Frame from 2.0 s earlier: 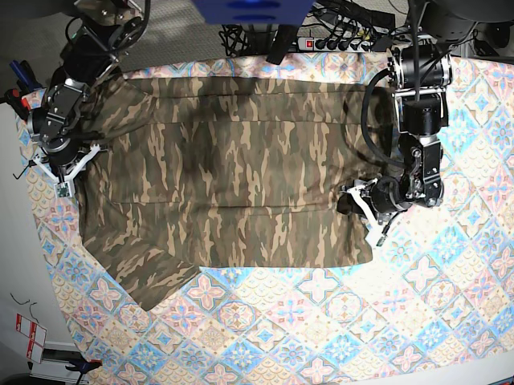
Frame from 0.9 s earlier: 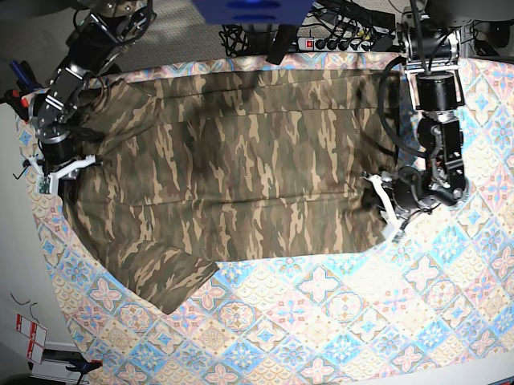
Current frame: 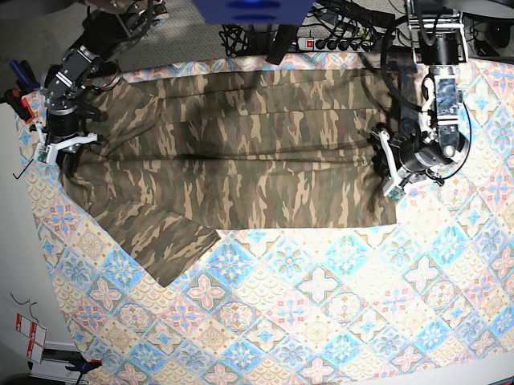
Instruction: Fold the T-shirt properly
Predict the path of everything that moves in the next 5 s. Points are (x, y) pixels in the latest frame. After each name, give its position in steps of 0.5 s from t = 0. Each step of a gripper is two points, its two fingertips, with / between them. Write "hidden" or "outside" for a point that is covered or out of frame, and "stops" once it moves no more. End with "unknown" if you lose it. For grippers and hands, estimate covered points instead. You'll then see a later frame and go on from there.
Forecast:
camouflage T-shirt: (222, 157) (222, 158) (222, 158) (223, 158) (224, 158) (226, 158) (227, 158) (228, 158) (229, 158) (230, 158) (234, 159)
robot's left gripper: (394, 163)/(389, 160) (401, 171)/(394, 167) (416, 190)/(387, 177) (416, 189)/(387, 176) (411, 187)/(383, 174) (411, 176)/(382, 163) (425, 198)/(396, 186) (415, 214)/(388, 204) (397, 216)/(373, 211) (374, 209)/(358, 206) (371, 208)/(366, 207)
robot's right gripper: (76, 166)/(74, 166) (85, 168)/(63, 162) (59, 211)/(36, 202) (76, 232)/(57, 225) (100, 214)/(81, 211) (119, 205)/(99, 207) (136, 208)/(116, 211) (138, 208)/(118, 212) (138, 208)/(118, 211) (132, 209)/(124, 210) (125, 217)/(122, 217)

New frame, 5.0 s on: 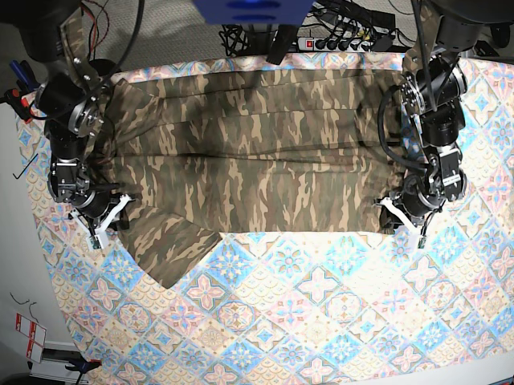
camouflage T-shirt: (234, 159) (230, 172) (235, 183) (230, 199) (222, 205) stops
robot's left gripper: (371, 208)/(366, 207) (370, 234)/(366, 233) (402, 255)/(398, 254) (412, 270)/(408, 269) (409, 248)/(405, 248) (381, 280)/(356, 277) (375, 239)/(350, 237) (363, 237)/(339, 232) (341, 236)/(337, 235) (358, 217)/(353, 216) (372, 218)/(367, 216)
robot's right gripper: (125, 217)/(122, 217) (107, 258)/(104, 258) (108, 279)/(105, 279) (102, 302)/(99, 302) (92, 271)/(89, 271) (89, 266)/(86, 266) (94, 259)/(92, 259) (94, 259)/(91, 259) (103, 259)/(83, 259) (119, 287)/(93, 284) (121, 297)/(96, 291)

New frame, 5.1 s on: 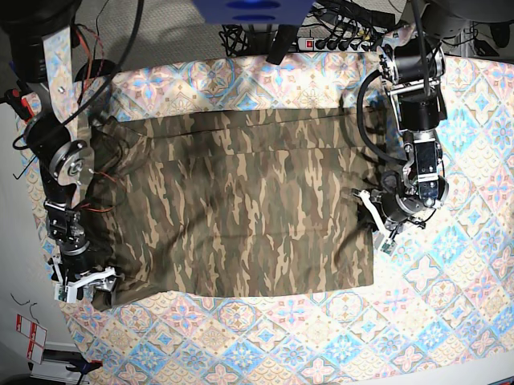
robot's left gripper: (372, 217)/(367, 215) (386, 214)/(381, 211) (386, 211)/(381, 208) (386, 211)/(381, 208) (390, 222)/(384, 219) (399, 218)/(393, 215) (394, 224)/(382, 217) (406, 210)/(383, 197) (407, 172)/(385, 158) (413, 151)/(391, 137) (408, 202)/(387, 194)
robot's right gripper: (114, 295)/(88, 289) (121, 270)/(95, 265) (115, 224)/(89, 225) (96, 221)/(87, 224) (71, 227)/(69, 228) (70, 199)/(68, 200) (70, 203)/(43, 204) (74, 209)/(46, 203) (57, 187)/(29, 180) (76, 185)/(49, 180) (80, 189)/(53, 183)

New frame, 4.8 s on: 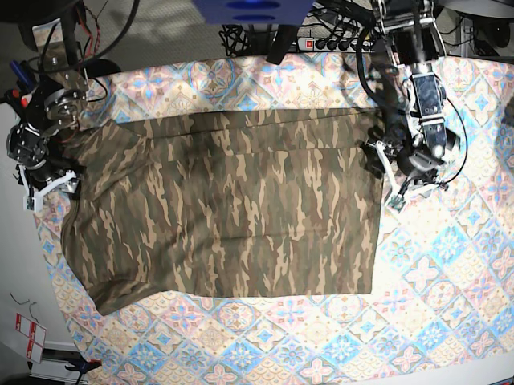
robot's left gripper: (405, 178)/(384, 166) (385, 211)/(366, 207) (343, 218)/(328, 216) (338, 213)/(325, 211) (336, 211)/(329, 209) (340, 204)/(334, 202) (372, 185)/(367, 182) (394, 171)/(389, 167) (403, 152)/(398, 149) (392, 141)/(387, 137) (389, 151)/(384, 147)
robot's right gripper: (79, 187)/(52, 181) (84, 194)/(57, 188) (80, 211)/(52, 206) (94, 219)/(67, 213) (81, 214)/(78, 213) (57, 222)/(54, 222) (61, 230)/(39, 223) (72, 229)/(53, 220) (75, 221)/(54, 215) (92, 195)/(72, 190) (84, 195)/(82, 195)

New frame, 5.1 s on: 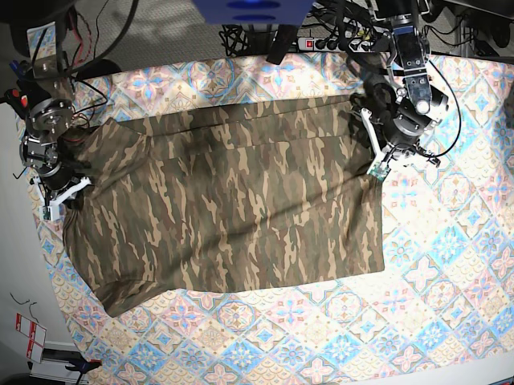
camouflage T-shirt: (214, 199) (208, 195) (206, 194) (206, 194) (206, 194) (206, 194) (206, 193) (210, 176) (219, 160) stops
robot's left gripper: (387, 154)/(381, 151) (379, 155)/(373, 151) (383, 159)/(375, 154) (390, 169)/(367, 157) (416, 139)/(390, 125) (395, 137)/(372, 123) (367, 120)/(362, 117) (383, 91)/(378, 88) (401, 78)/(395, 75) (431, 116)/(425, 113) (429, 150)/(423, 147)
robot's right gripper: (80, 194)/(78, 194) (74, 164)/(72, 164) (88, 158)/(83, 157) (46, 190)/(20, 179) (53, 148)/(24, 133) (59, 150)/(34, 135) (53, 140)/(50, 138) (58, 114)/(55, 113) (62, 104)/(59, 104) (49, 127)/(46, 127) (39, 156)/(36, 156)

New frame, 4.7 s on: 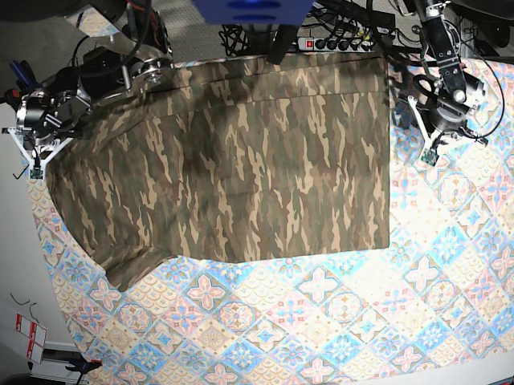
robot's left gripper: (442, 133)/(435, 130) (421, 154)/(415, 150) (422, 161)/(410, 153) (424, 166)/(397, 149) (418, 162)/(391, 146) (414, 144)/(387, 129) (424, 144)/(397, 130) (424, 168)/(398, 159) (377, 204)/(352, 199) (351, 211)/(326, 207) (349, 208)/(325, 204)
robot's right gripper: (45, 137)/(42, 136) (35, 143)/(32, 143) (40, 146)/(22, 147) (60, 192)/(35, 191) (56, 211)/(34, 209) (69, 197)/(48, 195) (109, 198)/(88, 199) (103, 199)/(87, 201) stops

